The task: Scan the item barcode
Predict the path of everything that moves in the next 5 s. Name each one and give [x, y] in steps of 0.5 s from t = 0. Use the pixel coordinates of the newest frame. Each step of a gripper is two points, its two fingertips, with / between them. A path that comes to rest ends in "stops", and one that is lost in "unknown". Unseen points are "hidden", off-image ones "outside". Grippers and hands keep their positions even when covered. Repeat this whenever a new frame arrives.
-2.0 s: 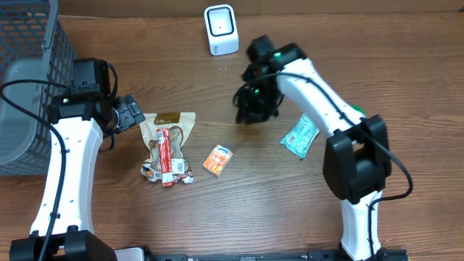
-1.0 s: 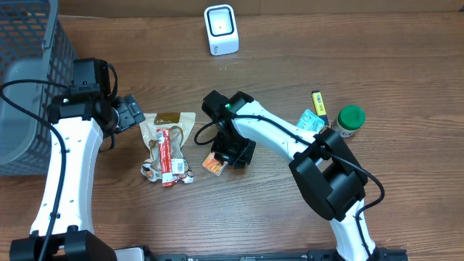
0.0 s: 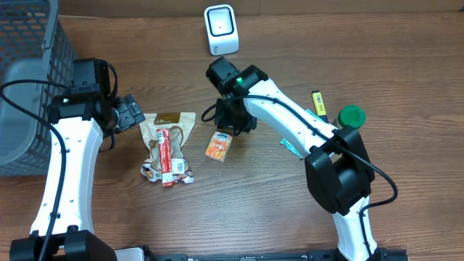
small orange packet: [219, 146] [219, 146] [218, 146] [219, 149] [222, 134] [235, 123] [246, 118] [247, 126] [247, 130] [247, 134] [248, 121]
robot's right gripper: [224, 128]/[237, 129] [222, 143]/[231, 145] [221, 146]/[227, 148] [224, 147]/[225, 147] [231, 130]/[231, 130] [247, 117]/[247, 117] [253, 117]/[253, 117] [253, 128]/[253, 128] [251, 137]/[251, 137] [253, 138]/[253, 138] [254, 128]/[254, 128]

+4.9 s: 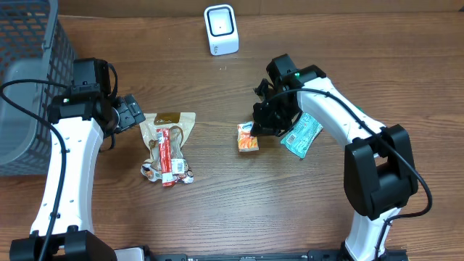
small orange packet: [247, 137] [249, 56] [241, 2] hidden hidden [224, 10] [249, 11] [274, 27] [288, 65] [302, 103] [310, 126]
robot's right gripper: [254, 134]/[254, 134] [258, 53]/[258, 53] outside outside [227, 2]/[227, 2] [226, 14]/[226, 14] outside [306, 70]/[306, 70] [314, 120]/[316, 120] [300, 119]/[315, 119] [237, 119]/[249, 117]

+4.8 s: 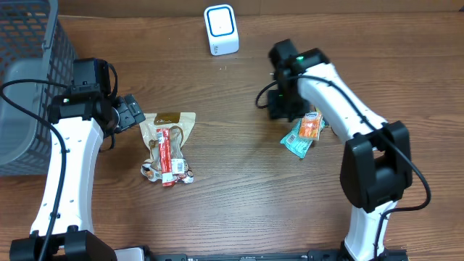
red stick sachet: [165, 157] [165, 157] hidden [165, 157] [164, 157] [187, 139] [205, 128] [213, 124] [209, 119] [205, 120] [201, 120]
beige snack pouch: [167, 146] [167, 146] [167, 146] [167, 146] [166, 143] [167, 137] stops
robot's left gripper: [97, 134]/[132, 115] [97, 134]/[132, 115] [97, 134]/[132, 115] [97, 134]/[132, 115] [97, 134]/[132, 115] [97, 134]/[132, 115] [97, 134]/[132, 115] [132, 112]/[150, 100] [184, 113]/[201, 106] [187, 106]/[200, 101] [193, 101]/[202, 97]
robot's right gripper: [270, 118]/[284, 117] [198, 144]/[210, 141] [160, 181]/[174, 175] [163, 178]/[176, 173] [172, 180]/[177, 178] [195, 155]/[196, 154] [219, 150]/[220, 150] [227, 147]/[228, 146] [216, 143]/[216, 143] [211, 143]/[211, 143] [206, 145]/[206, 145]

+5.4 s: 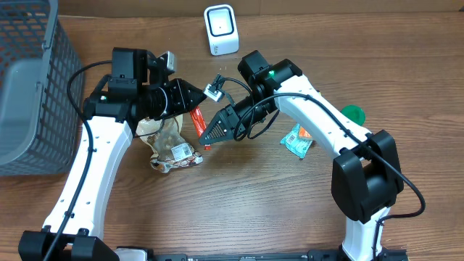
red stick sachet: [198, 119] [200, 116] [202, 112] [203, 106] [204, 105] [205, 106] [215, 103] [228, 99] [233, 96] [238, 94] [247, 66]
robot's left gripper: [195, 99]/[201, 96] [204, 95]/[204, 95] [214, 92]/[214, 92] [213, 87]/[213, 87] [211, 86]/[211, 86] [201, 86]/[201, 85] [184, 80]/[184, 80] [195, 92]/[193, 82] [210, 94]/[210, 94] [214, 91]/[214, 91] [146, 97]/[146, 97]
robot's right gripper: [202, 143]/[203, 143] [202, 143]/[203, 142] [207, 135]/[208, 134] [208, 132]/[208, 131] [207, 130]/[208, 130] [209, 131]/[209, 131] [218, 129]/[218, 129] [234, 122]/[234, 122] [240, 119]/[240, 119] [243, 117]/[243, 117] [251, 98]/[251, 98]

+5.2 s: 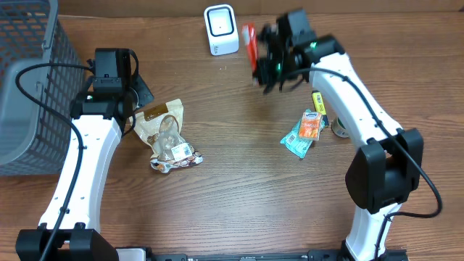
red stick sachet: [252, 53] hidden hidden [243, 25] [243, 30] [241, 29] hidden [285, 87] [287, 124] [281, 139] [272, 142]
beige snack pouch: [167, 137] [167, 137] [167, 137] [167, 137] [167, 137] [167, 137] [167, 137] [167, 137] [167, 137] [170, 135] [181, 131]
robot's left gripper: [132, 94]/[132, 93] [122, 94]/[125, 93] [131, 107]/[132, 107] [131, 107]/[132, 107] [134, 106]/[134, 105] [136, 108]/[136, 108] [146, 121]/[146, 121] [139, 126]/[139, 126] [137, 135]/[140, 133] [133, 131]/[138, 130] [152, 127]/[159, 125]
robot's right gripper: [257, 70]/[257, 70] outside [260, 19]/[260, 19] [262, 30]/[262, 30] [259, 36]/[259, 35] [256, 32]/[256, 31] [281, 26]/[281, 26] [291, 109]/[292, 109] [289, 141]/[297, 140] [276, 133]/[298, 131] [271, 130]/[294, 129]

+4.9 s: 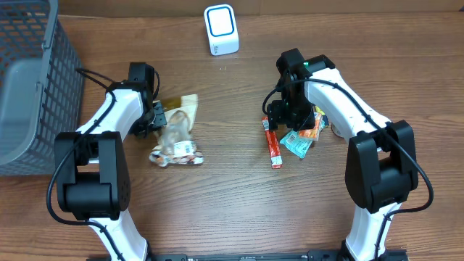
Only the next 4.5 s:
beige snack pouch: [175, 131] [208, 132] [221, 134] [224, 135] [222, 136] [219, 136] [217, 135] [212, 135] [206, 138] [203, 137]
robot's left gripper: [147, 129]/[153, 128] [194, 128]/[204, 128] [197, 122]/[206, 121] [201, 157]/[210, 158] [192, 152]/[202, 153] [183, 149]/[193, 150] [183, 148]/[192, 149] [181, 148]/[190, 149] [177, 148]/[188, 150] [176, 148]/[187, 150]
robot's right gripper: [272, 130]/[294, 130] [260, 125]/[282, 126] [256, 121]/[278, 123] [248, 101]/[270, 101] [236, 118]/[257, 117] [231, 131]/[252, 129] [226, 131]/[246, 130] [219, 133]/[235, 133] [211, 141]/[225, 141] [210, 136]/[225, 138]

